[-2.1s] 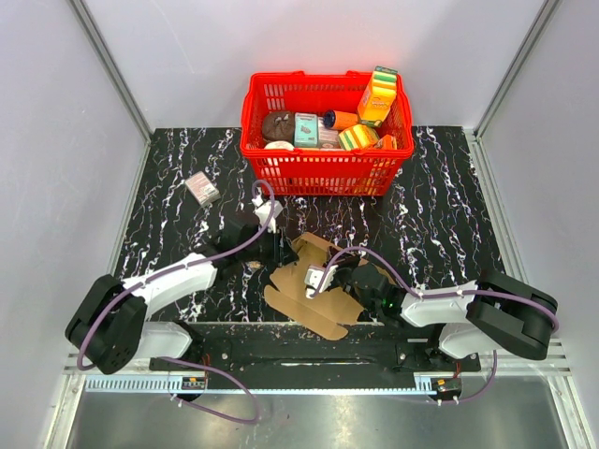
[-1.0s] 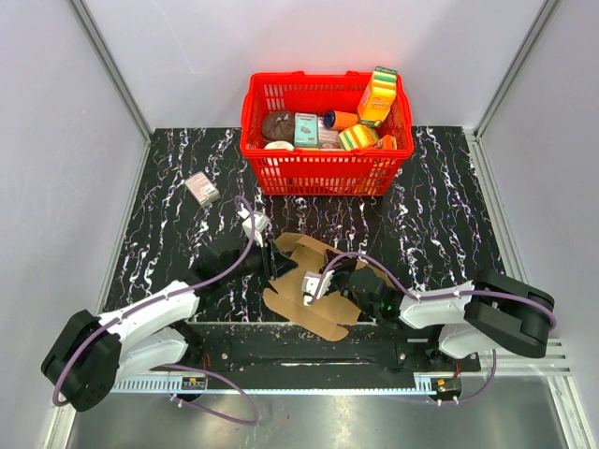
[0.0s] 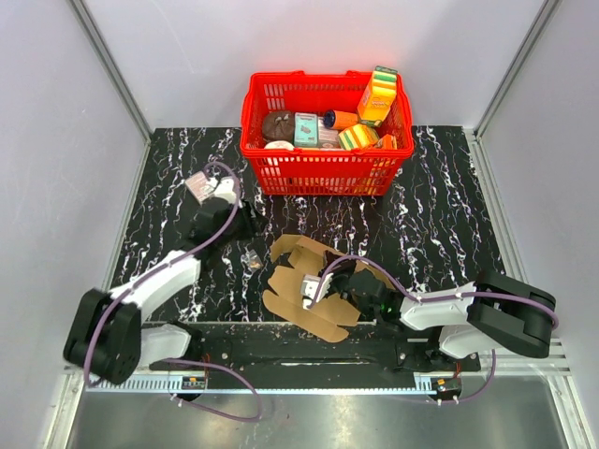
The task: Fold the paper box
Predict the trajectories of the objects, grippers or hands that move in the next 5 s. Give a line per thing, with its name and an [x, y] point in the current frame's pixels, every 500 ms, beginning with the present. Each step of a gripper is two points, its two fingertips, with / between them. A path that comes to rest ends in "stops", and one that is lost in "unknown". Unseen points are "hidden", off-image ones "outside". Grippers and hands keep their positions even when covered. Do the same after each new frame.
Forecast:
left gripper: [264, 228]/[267, 221] [275, 240]/[278, 232] [284, 251]/[289, 243] [286, 260]/[291, 251] [286, 266]/[293, 257] [290, 268]/[298, 260] [293, 271]/[301, 264] stops

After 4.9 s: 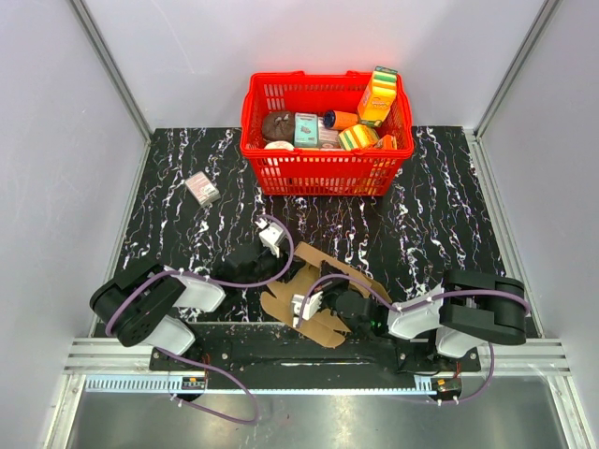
right gripper: [319, 273]/[323, 262] [319, 273]/[323, 262] [319, 274]/[323, 263] [319, 274]/[323, 263] [319, 274]/[323, 263] [319, 273]/[323, 262] [317, 275]/[321, 265] [316, 277]/[319, 267] [317, 274]/[321, 264] [319, 270]/[322, 262] [330, 266]/[329, 250]

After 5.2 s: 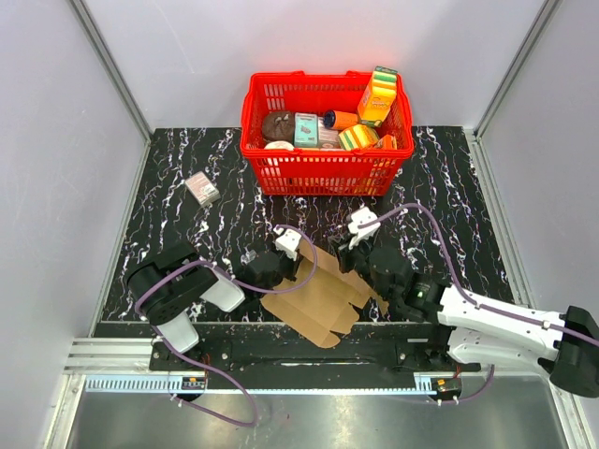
left gripper: [296, 275]/[302, 261] [296, 275]/[302, 261] [296, 276]/[302, 261] [297, 276]/[303, 262] [295, 279]/[302, 266] [288, 291]/[295, 279] [288, 287]/[296, 272] [289, 276]/[300, 257] [300, 256]/[310, 246] stops
right gripper: [341, 269]/[334, 246] [332, 276]/[325, 255] [328, 280]/[321, 259] [328, 280]/[321, 258] [328, 280]/[320, 259] [328, 280]/[319, 260] [341, 279]/[333, 262] [357, 279]/[351, 264] [383, 285]/[378, 271] [383, 296]/[376, 279] [378, 303]/[372, 284]

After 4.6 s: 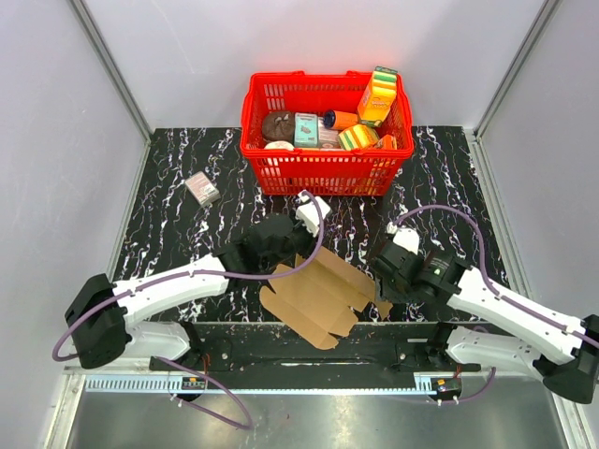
left gripper: [303, 257]/[314, 248] [302, 254]/[313, 245] [326, 249]/[337, 242] [328, 253]/[339, 247] [328, 258]/[339, 253] [321, 253]/[333, 249] [318, 253]/[330, 249] [314, 256]/[324, 251] [297, 241]/[306, 235] [275, 245]/[284, 238] [285, 258]/[294, 253]
right gripper: [382, 299]/[374, 281] [377, 305]/[371, 285] [376, 305]/[371, 286] [375, 304]/[369, 285] [372, 300]/[366, 281] [369, 288]/[362, 271] [367, 278]/[360, 262] [367, 273]/[358, 257] [361, 264]/[354, 248] [366, 259]/[360, 243] [371, 263]/[366, 246]

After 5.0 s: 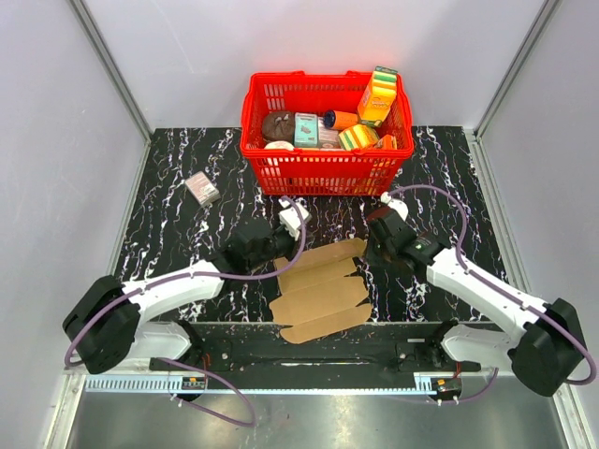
left gripper: [285, 259]/[295, 254] [292, 262]/[301, 257] [295, 266]/[304, 260] [286, 271]/[297, 263] [283, 274]/[294, 265] stops
right gripper: [372, 263]/[367, 246] [372, 264]/[368, 248] [369, 268]/[367, 250] [367, 270]/[367, 251] [365, 271]/[365, 250] [363, 269]/[364, 249] [359, 268]/[362, 247] [357, 268]/[360, 246] [350, 268]/[355, 244] [340, 270]/[351, 244] [336, 272]/[348, 245]

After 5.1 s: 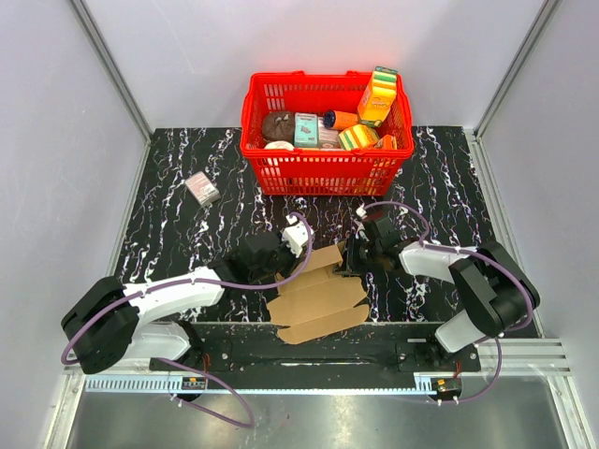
right gripper: [335, 272]/[347, 245] [341, 269]/[351, 243] [353, 263]/[358, 239] [356, 258]/[360, 235] [356, 255]/[361, 232] [369, 247]/[367, 230] [372, 241]/[363, 229] [368, 245]/[357, 233] [368, 247]/[358, 237] [367, 247]/[360, 242] [366, 245]/[359, 242]

